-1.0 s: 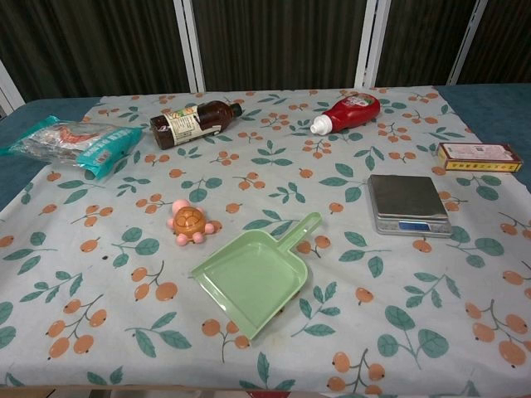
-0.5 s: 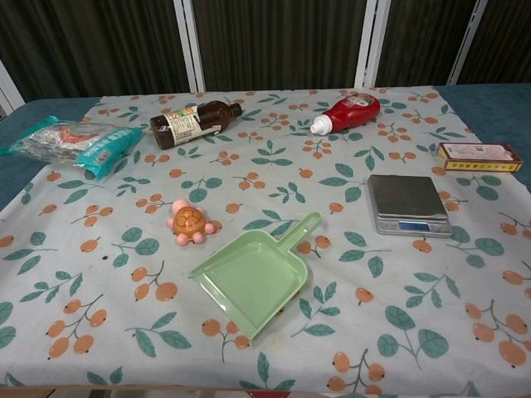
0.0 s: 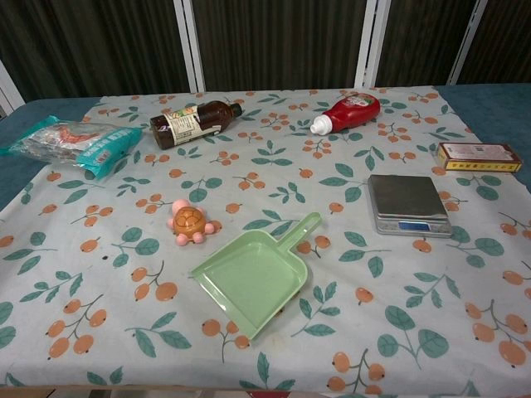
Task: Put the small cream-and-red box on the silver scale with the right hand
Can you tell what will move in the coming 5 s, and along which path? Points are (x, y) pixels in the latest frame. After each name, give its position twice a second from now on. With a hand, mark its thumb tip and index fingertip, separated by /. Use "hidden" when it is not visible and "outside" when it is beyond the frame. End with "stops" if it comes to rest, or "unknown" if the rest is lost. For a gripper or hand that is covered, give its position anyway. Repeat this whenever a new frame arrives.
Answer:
small cream-and-red box: (480, 157) (480, 157) (480, 157) (480, 157) (480, 160) (474, 158) (442, 143) (406, 172) (428, 185) (437, 195) (437, 198)
right robot hand: outside (526, 150)/(520, 95) (500, 165)/(494, 127) (486, 170)/(486, 143) (483, 173)/(493, 151) (476, 171)/(490, 147) (450, 153)/(455, 127) (418, 182)/(413, 152) (441, 198)/(436, 165) (461, 208)/(438, 149) outside

